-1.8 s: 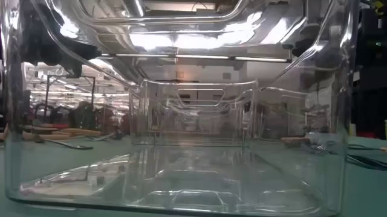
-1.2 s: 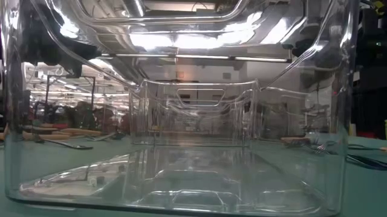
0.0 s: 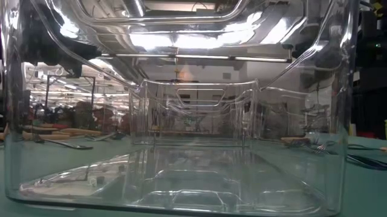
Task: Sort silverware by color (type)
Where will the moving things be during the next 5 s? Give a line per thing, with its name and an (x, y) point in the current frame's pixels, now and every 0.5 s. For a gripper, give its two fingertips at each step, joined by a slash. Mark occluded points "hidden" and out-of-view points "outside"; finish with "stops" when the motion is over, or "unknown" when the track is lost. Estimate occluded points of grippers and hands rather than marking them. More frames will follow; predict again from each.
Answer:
silver metal fork: (314, 146) (314, 146) (314, 146) (314, 146) (314, 146) (314, 146) (314, 146) (314, 146) (314, 146) (314, 146) (302, 121)
robot's right gripper: (296, 50)/(292, 56) (296, 50)/(292, 56) (297, 21)/(291, 36) (301, 40)/(297, 50) (311, 87)/(306, 91) (320, 127)/(314, 126) (321, 145)/(312, 142) (323, 148)/(313, 145) (321, 148)/(318, 147) (321, 148)/(320, 148) (333, 131)/(333, 131)

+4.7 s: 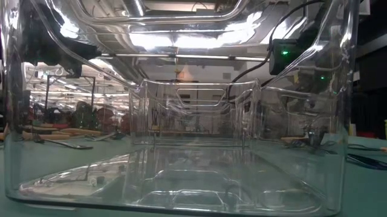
silver metal fork: (314, 146) (294, 104) (274, 61) (244, 51) (214, 74) (202, 105) (201, 123) (200, 138) (200, 139) stops
robot's left gripper: (100, 54)/(97, 49) (100, 54)/(97, 49) (100, 54)/(97, 49) (100, 54)/(97, 49) (100, 54)/(97, 49) (100, 54)/(97, 50) (100, 54)/(97, 50) (100, 54)/(97, 49) (100, 54)/(97, 49) (100, 48)/(96, 43) (101, 16)/(97, 10)
robot's right gripper: (322, 147)/(322, 147) (330, 114)/(330, 114) (287, 63)/(287, 63) (229, 35)/(229, 35) (206, 74)/(206, 74) (196, 109)/(196, 109) (198, 131)/(198, 131) (198, 132)/(198, 132) (198, 131)/(197, 131) (197, 111)/(196, 111) (216, 50)/(215, 51)

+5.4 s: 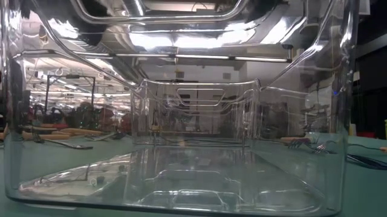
silver metal fork: (63, 143) (63, 143) (63, 143) (63, 143) (63, 143) (63, 143) (67, 143) (65, 137) (57, 110) (72, 55) (113, 17)
robot's left gripper: (112, 23)/(107, 16) (84, 73)/(78, 68) (67, 107)/(61, 105) (60, 130)/(53, 129) (56, 139)/(49, 139) (56, 143)/(49, 144) (53, 144)/(52, 144) (49, 140)/(48, 140) (43, 108)/(43, 108) (65, 47)/(64, 46) (134, 7)/(134, 6)
robot's right gripper: (250, 25)/(248, 27) (273, 47)/(271, 48) (275, 50)/(273, 51) (274, 49)/(273, 51) (274, 49)/(273, 51) (275, 49)/(273, 51) (278, 50)/(276, 52) stops

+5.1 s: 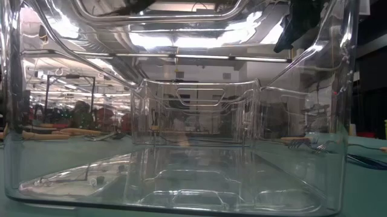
silver metal fork: (122, 11) (172, 55) (194, 85) (196, 110) (196, 126) (195, 137) (195, 138) stops
robot's left gripper: (148, 6)/(148, 6) (189, 43)/(189, 43) (200, 88)/(200, 88) (198, 109)/(198, 109) (195, 124)/(194, 124) (192, 135)/(192, 135) (192, 135)/(191, 136) (192, 135)/(191, 136) (196, 122)/(195, 123) (195, 66)/(195, 64) (166, 19)/(165, 14)
robot's right gripper: (278, 50)/(276, 52) (280, 49)/(277, 52) (281, 49)/(279, 52) (281, 49)/(279, 52) (281, 49)/(278, 51) (281, 49)/(278, 51) (281, 49)/(278, 51) (281, 49)/(278, 51) (281, 49)/(278, 51) (267, 55)/(267, 57) (266, 82)/(271, 83)

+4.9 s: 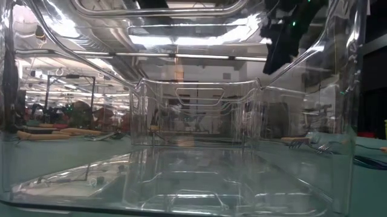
wooden-handled fork: (287, 140) (287, 140) (287, 140) (287, 140) (287, 140) (287, 140) (284, 137) (272, 118) (260, 99) (231, 81) (198, 74)
robot's left gripper: (170, 25)/(169, 21) (164, 15)/(163, 11) (164, 16)/(164, 11) (164, 16)/(164, 12) (164, 16)/(164, 11) (164, 16)/(164, 11) (164, 16)/(164, 12) (164, 16)/(164, 12) (164, 16)/(164, 12) (163, 11)/(162, 6) (161, 2)/outside
robot's right gripper: (265, 76)/(269, 77) (275, 110)/(279, 111) (277, 131)/(280, 131) (274, 138)/(278, 137) (276, 142)/(278, 141) (277, 142)/(277, 142) (277, 141)/(277, 141) (272, 127)/(272, 127) (259, 100)/(260, 100) (223, 71)/(223, 71) (192, 67)/(192, 67)

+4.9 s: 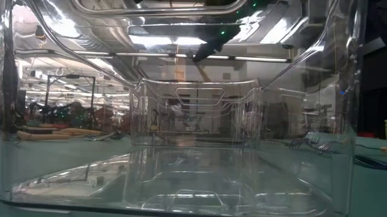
wooden-handled fork: (200, 68) (194, 98) (199, 117) (209, 123) (212, 125) (213, 126) (213, 128) (212, 131) (211, 135) (209, 138) (209, 138)
robot's left gripper: (161, 3)/outside outside (160, 0)/outside (160, 0)/outside (160, 0)/outside (160, 0)/outside (159, 0)/outside (157, 2)/outside (151, 8)/(149, 3) (139, 18)/(136, 13) (127, 35)/(125, 31)
robot's right gripper: (196, 63)/(196, 63) (188, 89)/(188, 89) (189, 105)/(189, 105) (198, 110)/(198, 110) (204, 120)/(204, 120) (203, 120)/(203, 120) (201, 119)/(201, 119) (201, 119)/(201, 119) (199, 110)/(200, 110) (213, 73)/(214, 74) (239, 38)/(238, 40)

